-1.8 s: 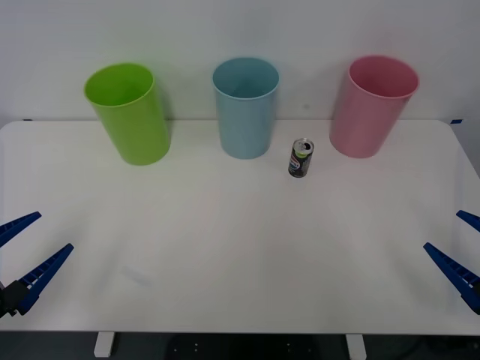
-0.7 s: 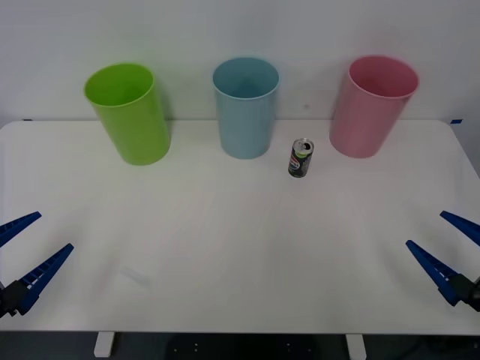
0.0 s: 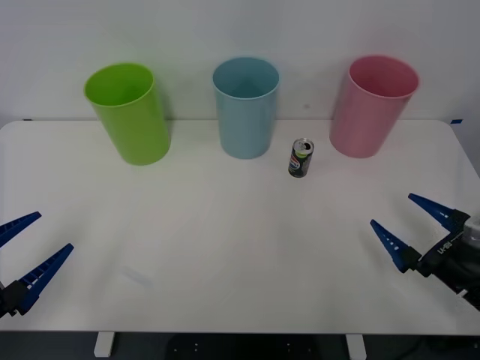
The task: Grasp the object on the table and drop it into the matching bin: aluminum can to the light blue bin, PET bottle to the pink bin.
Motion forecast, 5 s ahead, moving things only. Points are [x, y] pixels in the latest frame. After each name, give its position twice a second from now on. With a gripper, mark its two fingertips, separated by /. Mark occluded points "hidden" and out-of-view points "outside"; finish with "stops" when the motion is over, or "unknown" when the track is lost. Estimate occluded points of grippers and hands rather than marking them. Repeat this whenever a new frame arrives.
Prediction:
robot's right gripper: [376, 221]/[410, 197] [347, 209]/[382, 189] [324, 198]/[360, 181] [306, 189]/[340, 174] [294, 181]/[328, 168] [284, 169]/[318, 157] [282, 161]/[316, 151] [280, 161]/[314, 150] [291, 158]/[304, 154] [297, 156]/[297, 155] [301, 155]/[301, 155]

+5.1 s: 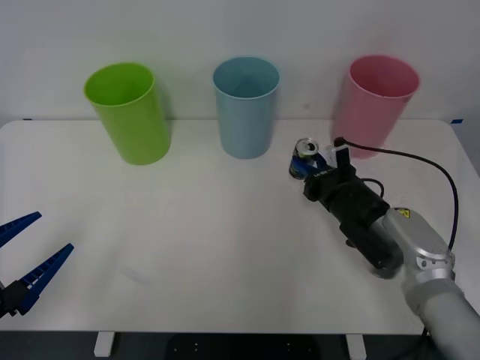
black Pepsi can: [304, 158] [305, 158] [309, 136] [311, 94] [305, 52] [288, 36] [265, 37] [251, 39] [248, 50] hidden hidden
robot's right gripper: [301, 156]/[301, 155] [302, 156]/[303, 155] [307, 133]/[307, 133] [309, 89]/[309, 89] [302, 47]/[302, 47] [283, 30]/[284, 30] [261, 33]/[262, 33] [246, 34]/[247, 34] [236, 38]/[255, 32] [229, 42]/[266, 30] [248, 47]/[283, 35]

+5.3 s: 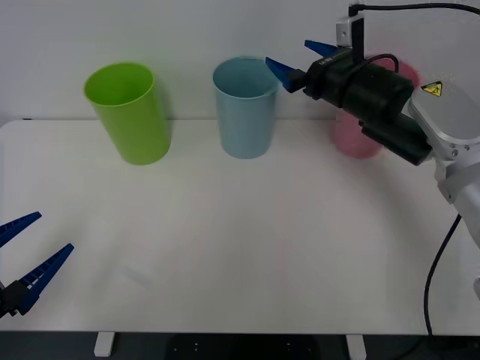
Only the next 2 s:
robot's right gripper: [270, 59]/[305, 44] [311, 93]/[343, 73] [354, 135]/[386, 108] [385, 178]/[414, 147] [412, 205]/[445, 172]

